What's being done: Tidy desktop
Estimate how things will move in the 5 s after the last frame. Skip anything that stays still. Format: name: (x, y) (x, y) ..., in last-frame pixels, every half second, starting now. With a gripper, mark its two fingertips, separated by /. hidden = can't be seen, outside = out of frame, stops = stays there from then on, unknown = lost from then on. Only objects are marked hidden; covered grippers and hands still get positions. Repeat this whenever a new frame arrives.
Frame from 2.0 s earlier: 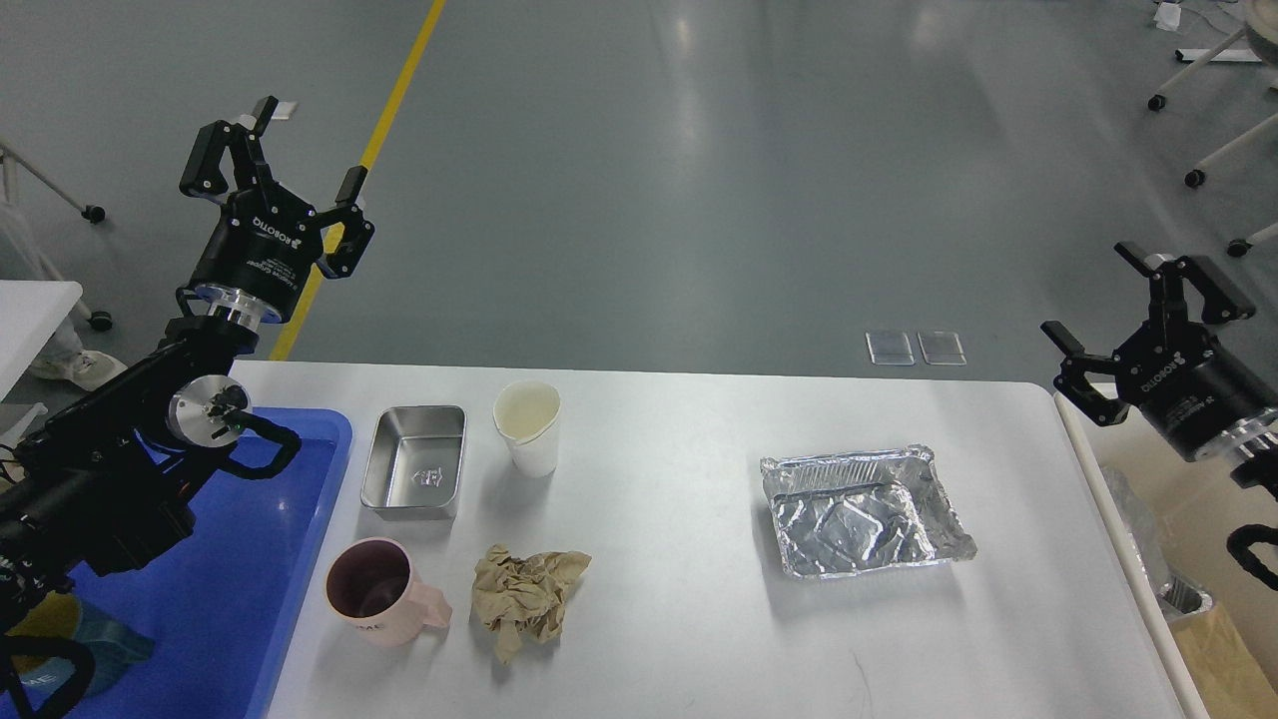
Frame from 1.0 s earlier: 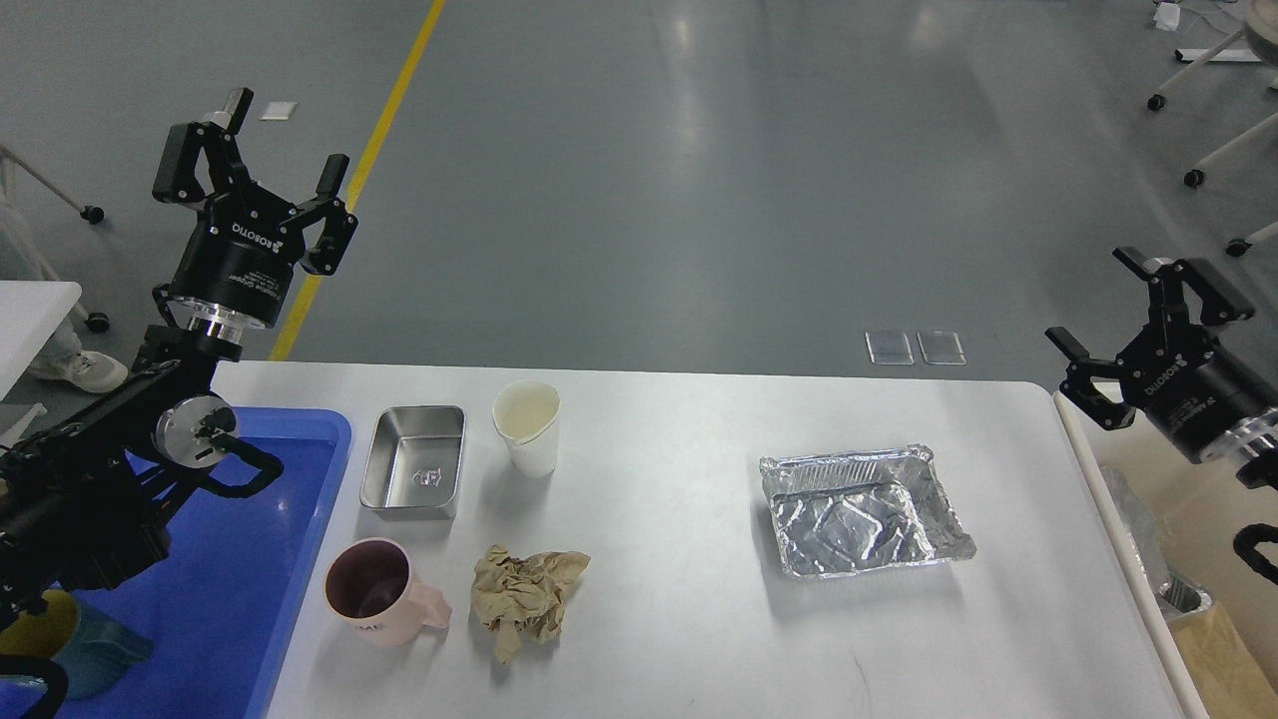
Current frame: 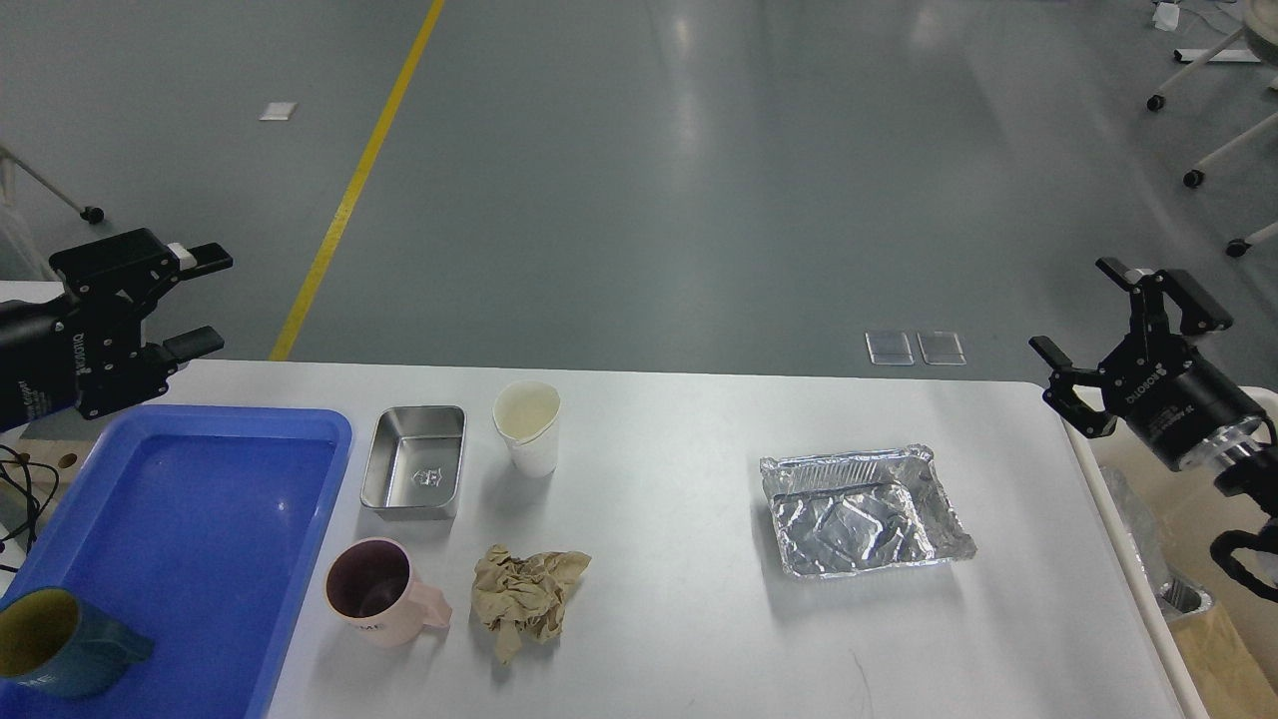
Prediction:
pink mug: (383, 593) (383, 593) (383, 593) (383, 593) (383, 593) (383, 593) (383, 593) (383, 593) (391, 597) (366, 589) (276, 545)
robot's left gripper: (233, 244)/(227, 320) (193, 329)/(152, 385) (151, 393)/(94, 435) (152, 448)/(78, 471) (177, 487)/(98, 498) (234, 516)/(159, 516) (321, 540)/(253, 538) (369, 554)/(317, 553) (369, 583)/(354, 583) (347, 594)/(347, 594) (234, 495)/(234, 495)
robot's right gripper: (1098, 249)/(1037, 322) (1069, 260)/(1010, 331) (1067, 258)/(1007, 329) (1063, 265)/(1005, 336) (1065, 267)/(1006, 338) (1051, 279)/(997, 349) (1037, 295)/(988, 365) stops

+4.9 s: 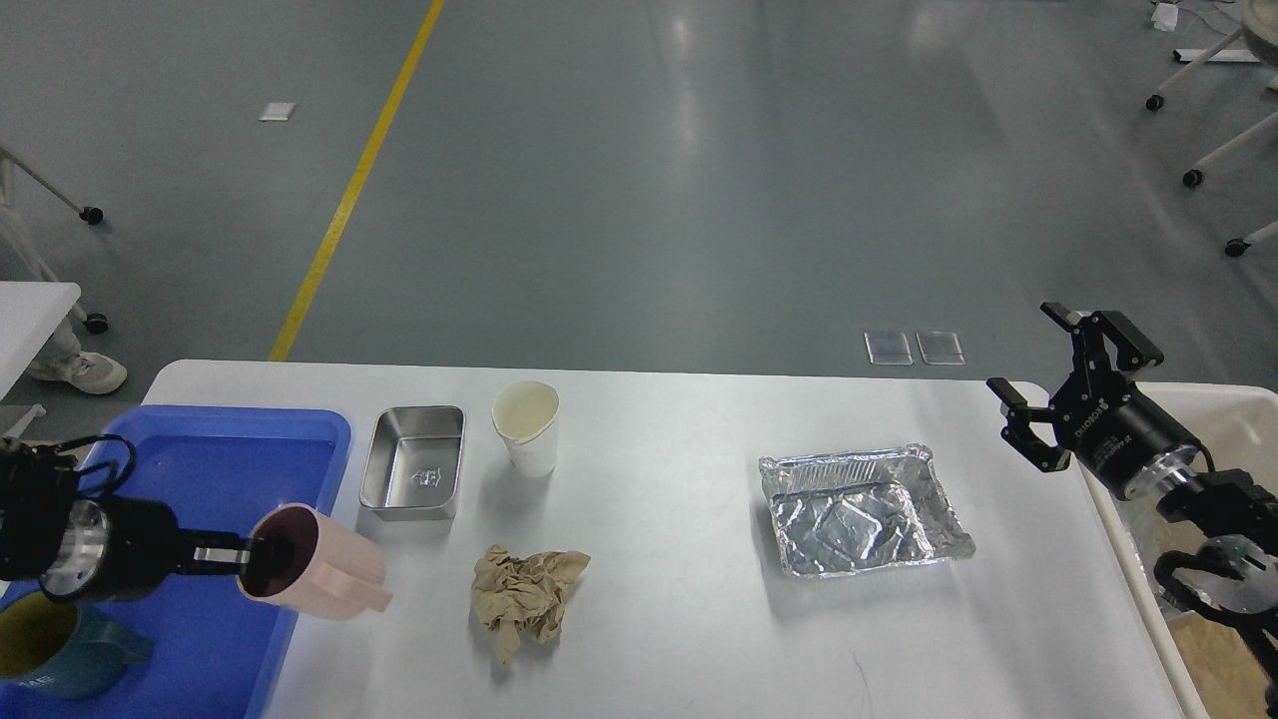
pink mug: (311, 563) (195, 502) (95, 465) (125, 586) (159, 648) (147, 659) (74, 659) (108, 655) (140, 675) stops
robot's left gripper: (285, 542)/(285, 542) (131, 418)/(128, 418) (50, 454)/(47, 455) (85, 590)/(83, 590) (123, 664)/(121, 665) (108, 680)/(106, 682) (36, 681)/(33, 684) (66, 672)/(61, 678) (83, 685)/(60, 709) (99, 617)/(45, 678) (111, 424)/(73, 485)

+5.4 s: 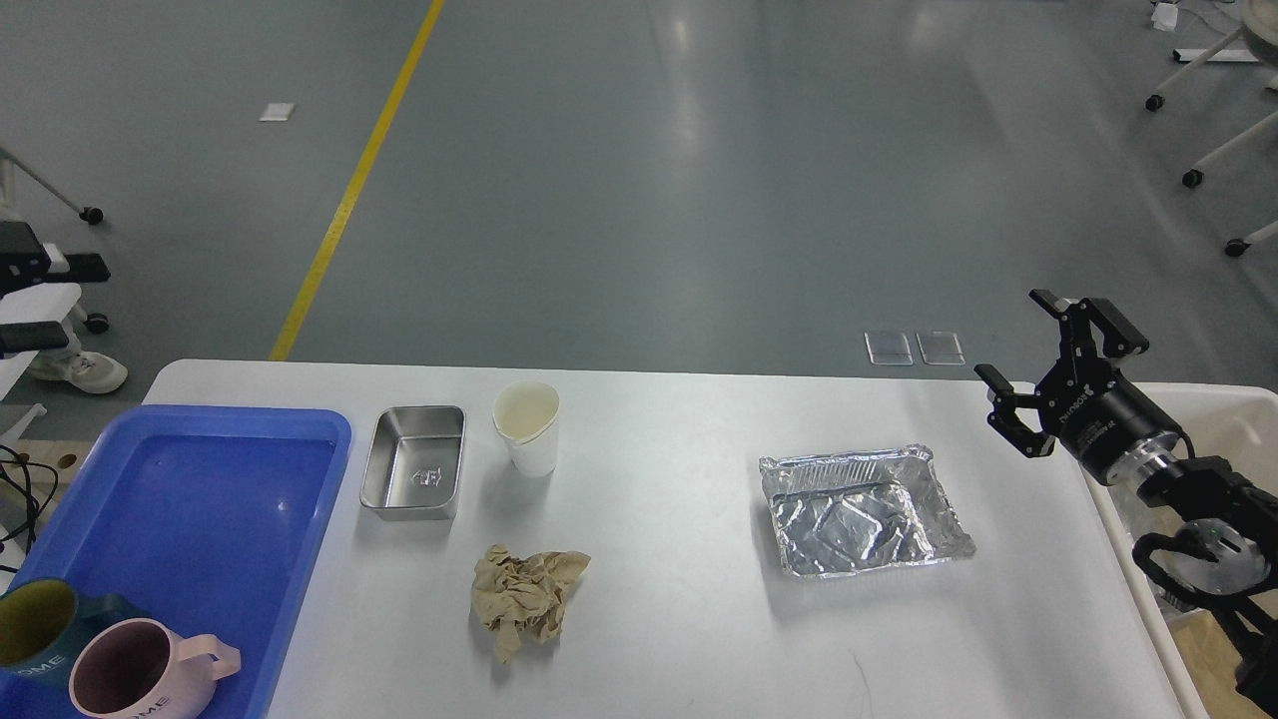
robot's left gripper: (104, 253)/(63, 317) (135, 179)/(88, 238) (377, 286)/(321, 315) (379, 387)/(320, 395) (421, 445)/(369, 447) (351, 431)/(295, 436) (374, 439)/(316, 446) (398, 453)/(338, 464) (388, 466)/(356, 473) (387, 476)/(383, 477) (384, 485)/(384, 485)
robot's right gripper: (1029, 283)/(979, 352) (1027, 281)/(977, 350) (1028, 281)/(978, 350) (1027, 286)/(978, 355) (1020, 298)/(974, 367) (1021, 301)/(975, 370) (1020, 303)/(975, 372) (1023, 304)/(978, 373) (1024, 309)/(979, 378) (1038, 311)/(994, 380) (1044, 311)/(1000, 381)

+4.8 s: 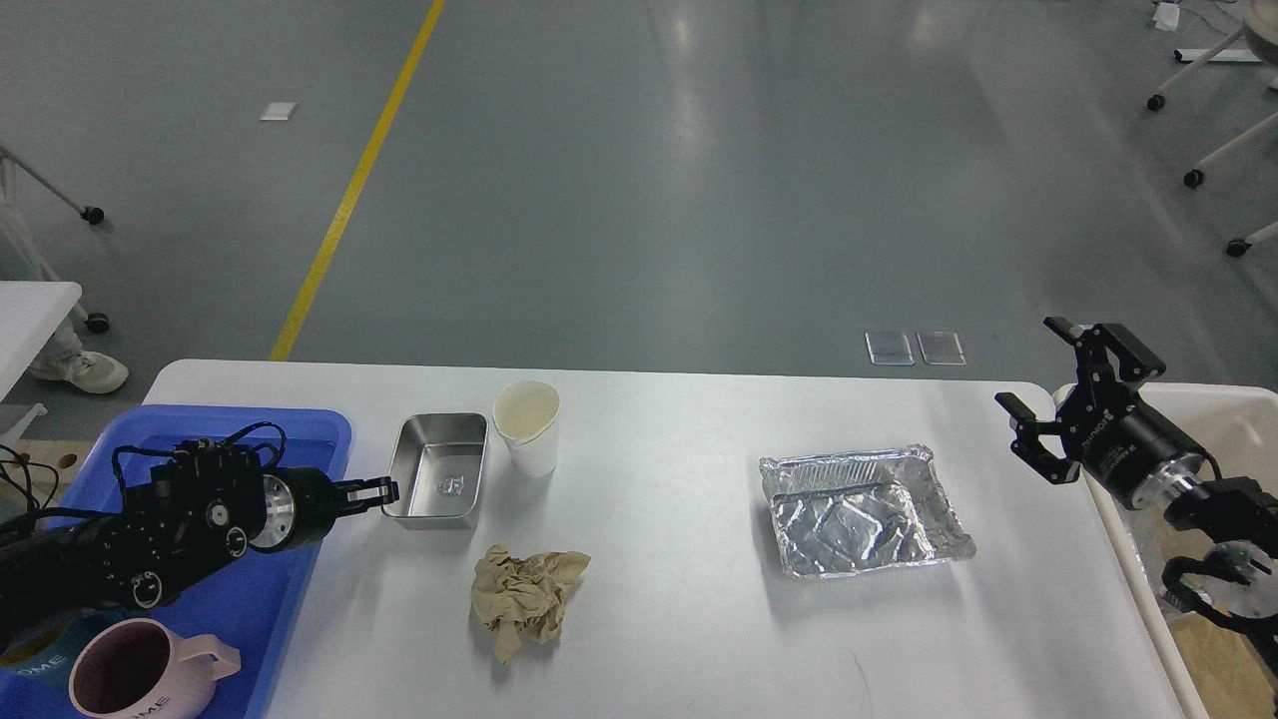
small steel tray: (437, 469) (356, 430) (308, 285) (172, 388) (181, 467) (212, 485) (236, 491) stops
robot's left gripper: (390, 483)/(390, 483) (302, 439)/(302, 439) (252, 303)/(251, 304) (99, 426)/(98, 427) (124, 509)/(123, 510) (191, 522)/(184, 528) (201, 496)/(161, 529) (176, 401)/(127, 456) (254, 71)/(224, 141) (253, 3)/(306, 95) (179, 137)/(268, 196)

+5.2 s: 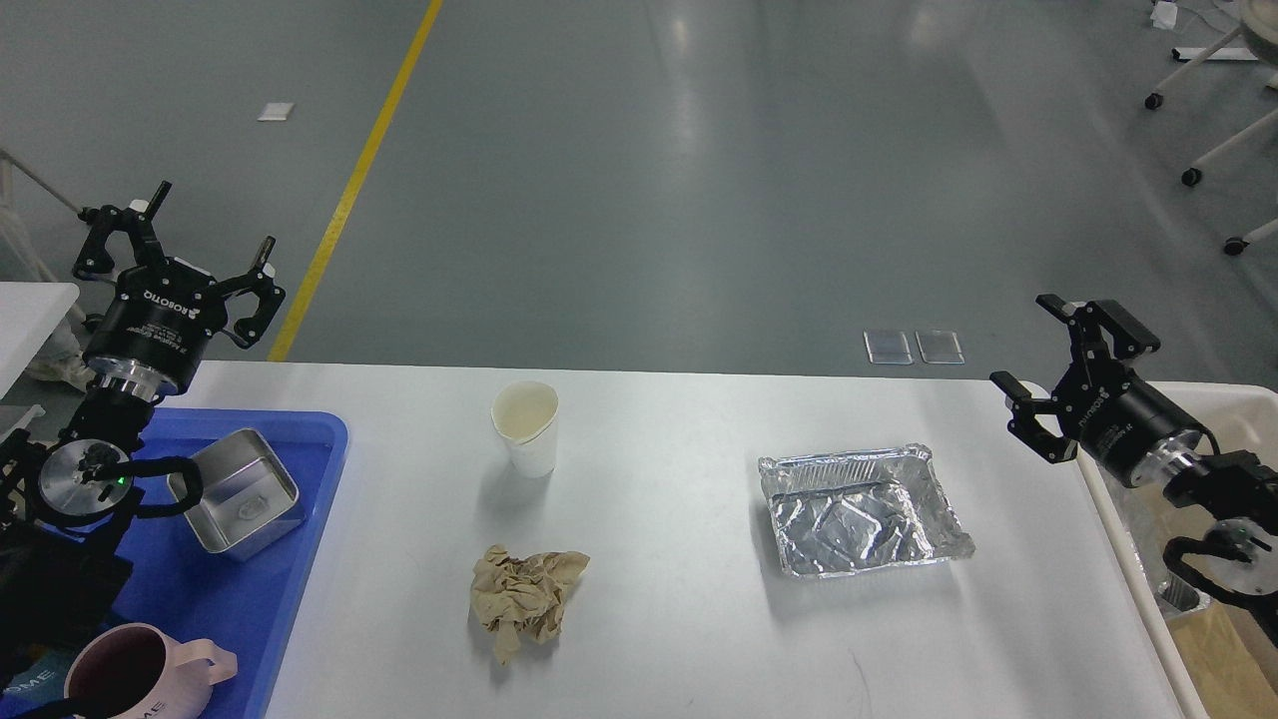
aluminium foil tray: (863, 511) (863, 511) (863, 511) (863, 511) (863, 511) (863, 511) (863, 511) (863, 511) (864, 518) (861, 522) (835, 485)
robot's left gripper: (176, 186)/(269, 236) (185, 216)/(279, 261) (181, 230)/(274, 273) (181, 235)/(274, 279) (179, 238)/(272, 282) (178, 237)/(270, 281) (181, 238)/(272, 283) (181, 225)/(273, 271) stops
robot's right gripper: (1036, 289)/(994, 360) (1005, 284)/(1015, 348) (1122, 431)/(1188, 450) (1221, 398)/outside (1028, 417)/(1086, 428) (926, 509)/(986, 498) (912, 506)/(971, 489) (905, 501)/(942, 491) (912, 507)/(936, 501) (924, 511)/(924, 511) (916, 464)/(916, 464)

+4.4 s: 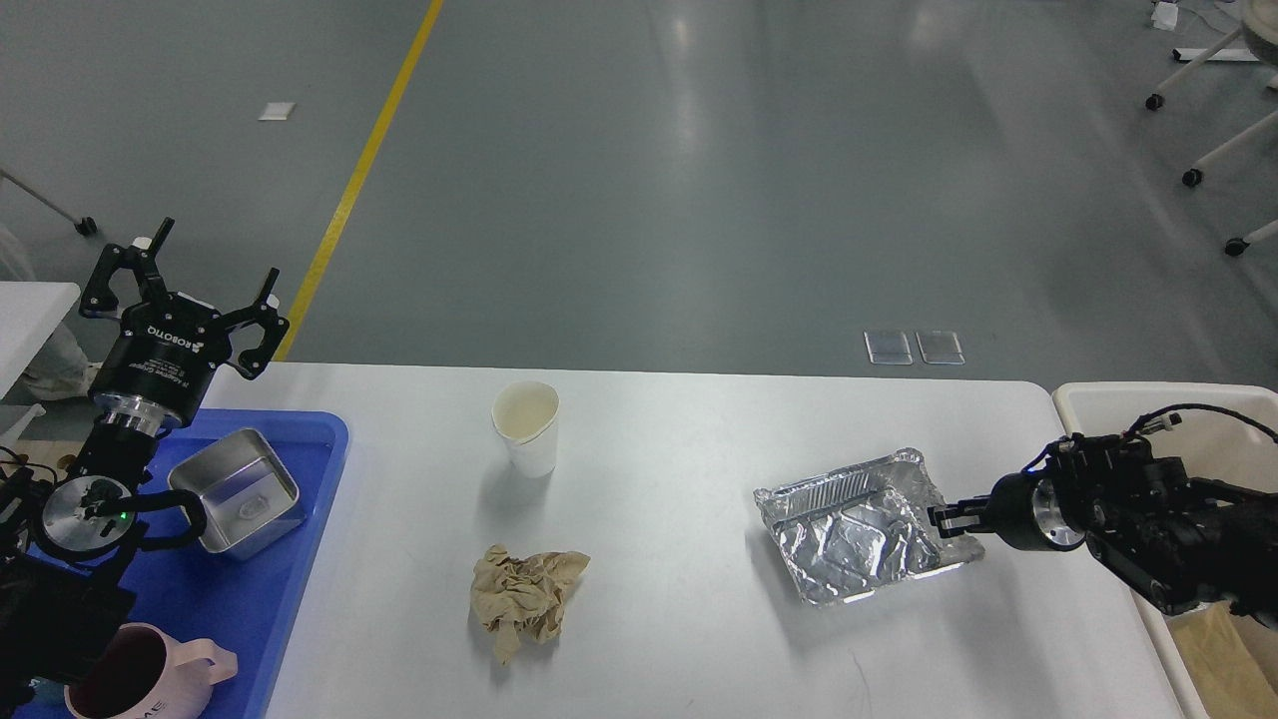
aluminium foil tray: (865, 527) (839, 490) (813, 453) (781, 460) (796, 456) (771, 450) (744, 436) (732, 416) (729, 418) (727, 426) (727, 431)
robot's left gripper: (181, 222)/(273, 268) (176, 223)/(269, 269) (172, 226)/(264, 273) (181, 232)/(270, 279) (118, 222)/(201, 296) (54, 251)/(65, 332) (8, 231)/outside outside outside (155, 323)/(87, 352) (369, 316)/(306, 325)
robot's right gripper: (925, 512)/(925, 512) (914, 471)/(914, 471) (876, 442)/(876, 442) (834, 475)/(834, 475) (856, 471)/(856, 471) (863, 482)/(863, 482) (803, 461)/(803, 461) (796, 440)/(796, 440) (795, 443)/(795, 443) (796, 449)/(796, 449) (793, 456)/(793, 456)

